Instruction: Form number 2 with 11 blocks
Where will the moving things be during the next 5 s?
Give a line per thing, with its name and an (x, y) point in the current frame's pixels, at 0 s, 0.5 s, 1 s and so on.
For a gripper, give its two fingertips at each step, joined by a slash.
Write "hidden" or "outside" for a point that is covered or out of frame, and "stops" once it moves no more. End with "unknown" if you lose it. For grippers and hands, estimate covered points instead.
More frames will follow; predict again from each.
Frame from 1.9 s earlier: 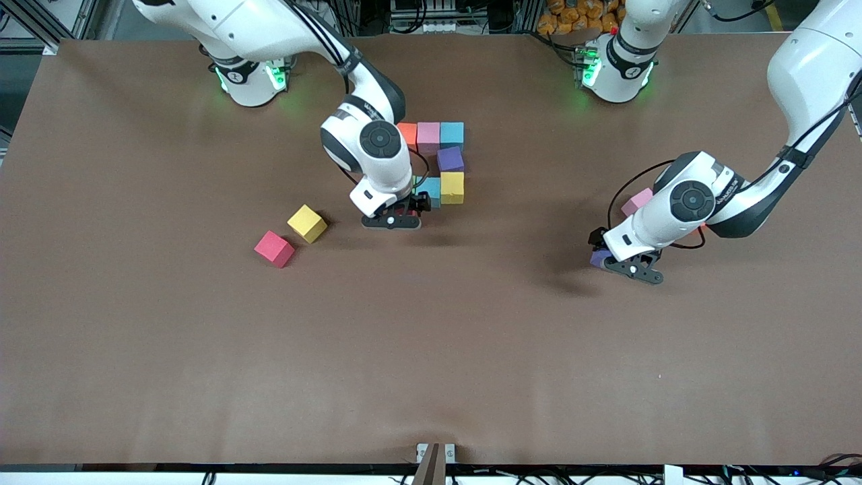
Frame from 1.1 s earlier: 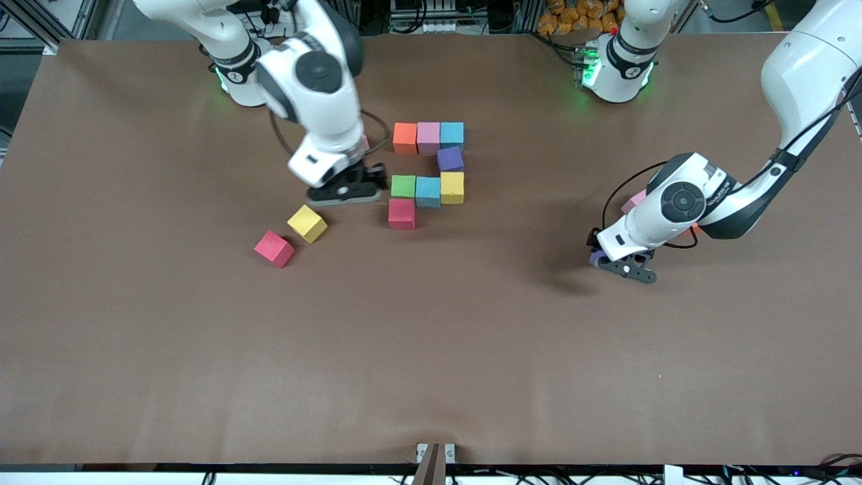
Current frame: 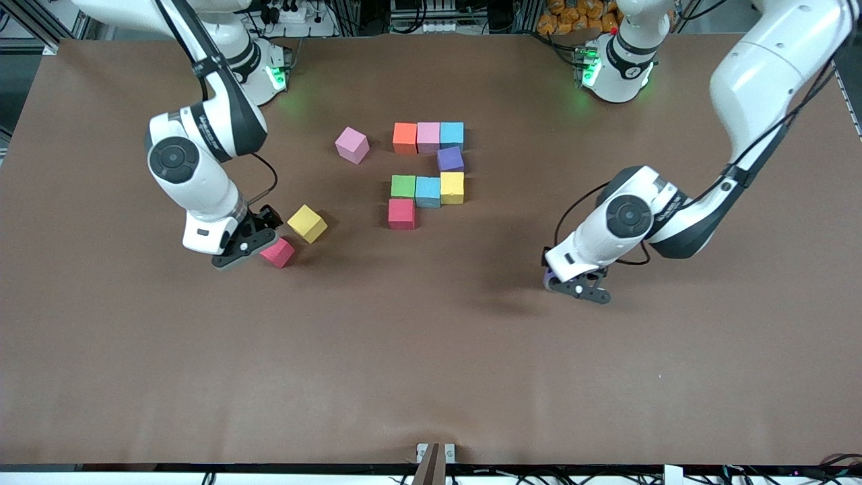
purple block: (558, 278) hidden hidden (478, 280) (457, 270) (434, 258) (421, 253) (415, 250) (409, 247) (403, 244) (401, 242)
robot's left gripper: (550, 270)/(572, 276) (516, 277)/(538, 281) (500, 282)/(522, 284) (468, 275)/(490, 275) (440, 265)/(462, 264) (419, 254)/(440, 253) (408, 249)/(430, 248) (400, 249)/(421, 249) (395, 247)/(416, 247) (391, 243)/(412, 244) (390, 242)/(411, 242)
robot's right gripper: (237, 255)/(273, 236) (239, 271)/(269, 246) (247, 276)/(273, 249) (243, 275)/(268, 248) (251, 265)/(275, 237) (256, 258)/(279, 231) (260, 257)/(283, 229) stops

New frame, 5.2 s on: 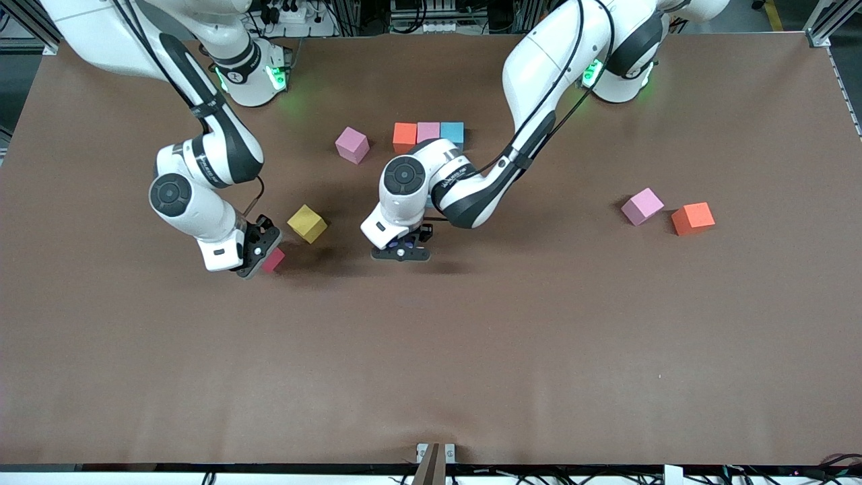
red block: (267, 255) (259, 257) (251, 259) (250, 261) (274, 261) (310, 256) (353, 235) (396, 224) hidden hidden hidden
robot's left gripper: (390, 241)/(411, 242) (388, 238)/(409, 239) (386, 237)/(411, 238) (380, 237)/(415, 238) (399, 242)/(439, 237) (491, 250)/(534, 235) (589, 259)/(634, 241) (661, 264)/(708, 248) (681, 246)/(726, 235) (665, 226)/(706, 216) (665, 228)/(705, 217)
robot's right gripper: (258, 263)/(271, 246) (247, 265)/(260, 246) (239, 267)/(251, 248) (239, 270)/(251, 250) (259, 273)/(270, 252) (301, 264)/(314, 244) (342, 238)/(358, 221) (371, 230)/(390, 217) (385, 223)/(407, 214) (391, 230)/(411, 218) (431, 235)/(443, 216)

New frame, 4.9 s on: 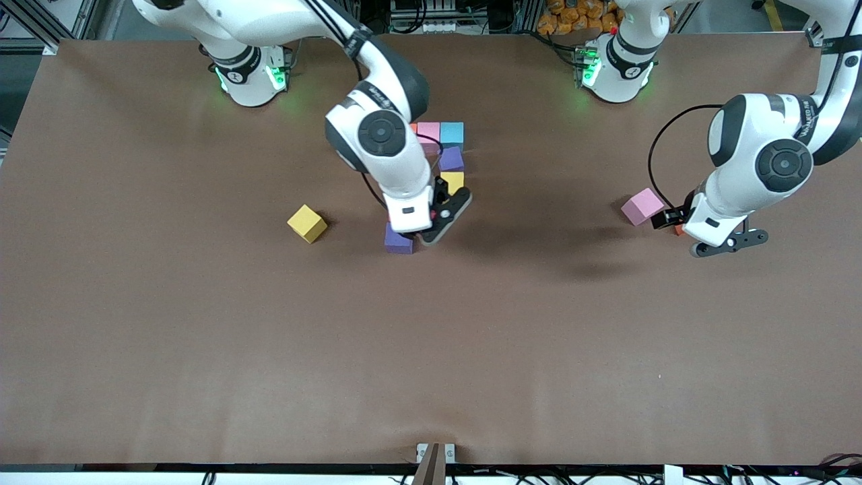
robot's left gripper: (660, 226)/(700, 215) (658, 229)/(693, 216) (640, 229)/(671, 214) (637, 222)/(667, 203) (640, 216)/(668, 197) (635, 213)/(662, 194) (635, 212)/(663, 193) (632, 214)/(659, 194) (630, 213)/(654, 196) (632, 212)/(650, 199) (635, 218)/(651, 204)
robot's right gripper: (421, 233)/(437, 215) (425, 250)/(430, 229) (431, 249)/(433, 228) (436, 246)/(438, 226) (435, 248)/(436, 228) (435, 247)/(436, 227) (432, 247)/(433, 228) stops

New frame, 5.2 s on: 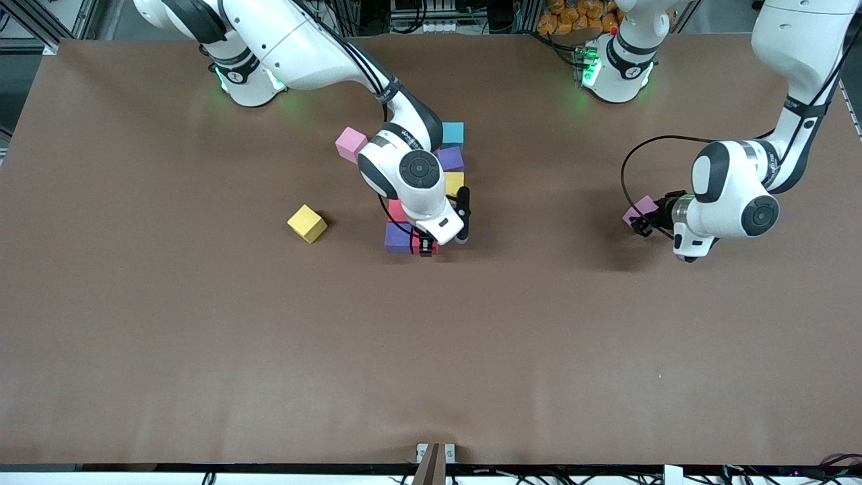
pink block: (642, 213) (628, 219) (605, 223) (580, 227) (557, 229) (534, 234) (511, 238) (491, 242) (479, 246) (473, 247) (465, 243)
robot's left gripper: (633, 221)/(649, 206) (620, 228)/(634, 211) (596, 233)/(608, 215) (573, 237)/(582, 218) (553, 238)/(560, 218) (526, 244)/(529, 222) (510, 251)/(509, 229) (491, 255)/(487, 234) (478, 258)/(474, 237) (472, 258)/(468, 238) (458, 251)/(455, 230)
robot's right gripper: (428, 250)/(429, 226) (427, 252)/(429, 223) (428, 252)/(430, 220) (428, 249)/(430, 215) (407, 234)/(411, 198) (318, 233)/(333, 197) (229, 241)/(259, 206) (106, 230)/(156, 200) (63, 216)/(119, 199) (12, 190)/(70, 180) outside/(55, 182)

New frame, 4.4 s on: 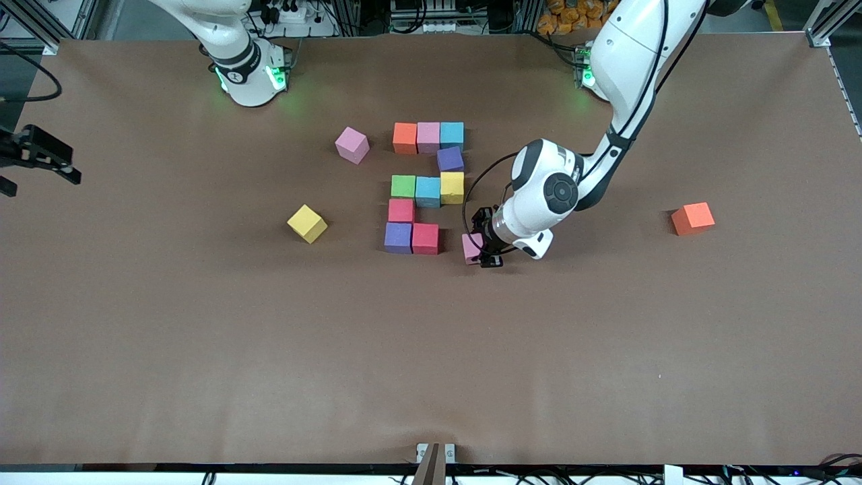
pink block: (474, 248) (467, 244) (460, 240) (454, 238) stops
robot's left gripper: (475, 259)/(470, 238) (460, 252)/(457, 231) (455, 248)/(454, 227) (453, 251)/(451, 230) (449, 251)/(447, 229) (440, 249)/(439, 219) (438, 253)/(437, 219) (447, 242)/(448, 205) (507, 260)/(515, 222) (576, 269)/(598, 235) (632, 271)/(669, 244)
robot's right gripper: (20, 192)/(79, 181) outside/(54, 181) outside/(56, 183) outside/(52, 183) outside/(52, 183) outside/(52, 183) outside/(52, 183) outside/(51, 183) outside/(57, 185) (37, 202)/(92, 196) (43, 204)/(99, 197)

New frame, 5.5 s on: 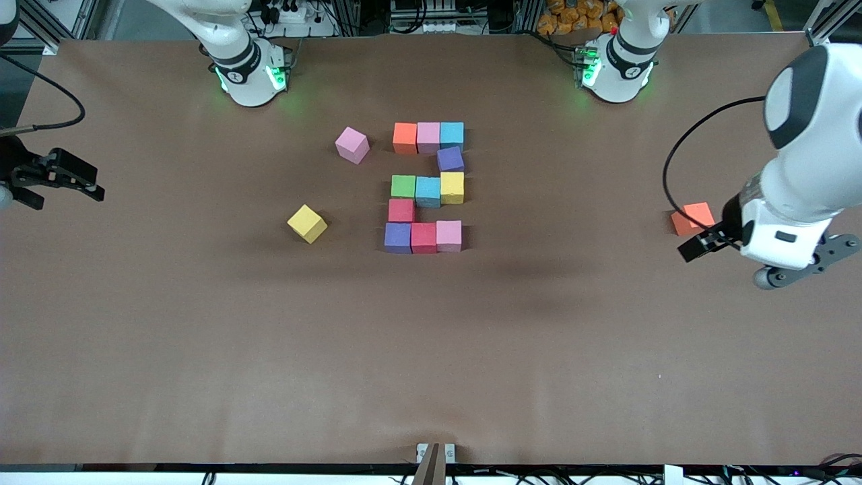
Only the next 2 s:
robot's left gripper: (688, 256)/(733, 233) (717, 233)/(768, 214) (751, 193)/(808, 188) (735, 168)/(792, 164) (740, 165)/(797, 161)

